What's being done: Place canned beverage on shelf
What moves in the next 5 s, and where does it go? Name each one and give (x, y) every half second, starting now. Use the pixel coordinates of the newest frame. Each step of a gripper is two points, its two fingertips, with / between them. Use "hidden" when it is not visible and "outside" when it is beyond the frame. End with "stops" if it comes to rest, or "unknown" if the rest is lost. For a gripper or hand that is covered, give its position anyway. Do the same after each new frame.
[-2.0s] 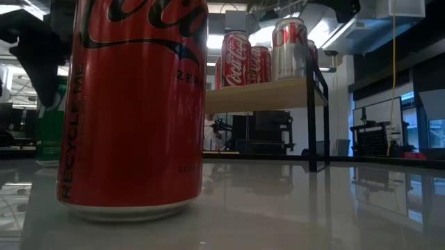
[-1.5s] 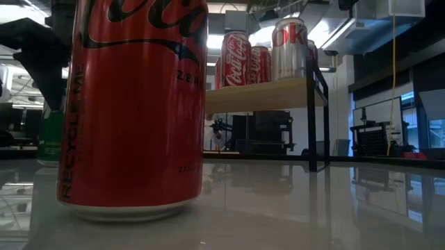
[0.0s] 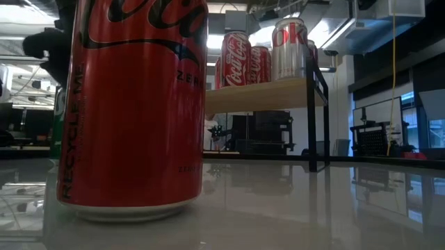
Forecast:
left gripper: (72, 99)/(99, 98) outside outside outside (82, 88)/(114, 88) (76, 96)/(107, 96) (72, 101)/(102, 101) (71, 103)/(100, 103) (71, 104)/(97, 104) (71, 102)/(95, 102) outside
right gripper: outside outside outside (347, 5)/(349, 8) (346, 16)/(348, 20) (346, 20)/(347, 24) stops

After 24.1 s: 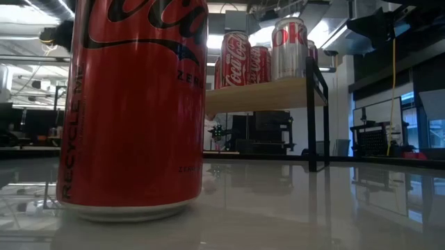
right gripper: (346, 23)/(348, 26) (346, 23)/(348, 26) (346, 23)/(348, 26) (346, 23)/(348, 26) (346, 23)/(348, 26) (346, 23)/(348, 26) (347, 26)/(348, 30) (348, 33)/(350, 37) (349, 37)/(350, 41) stops

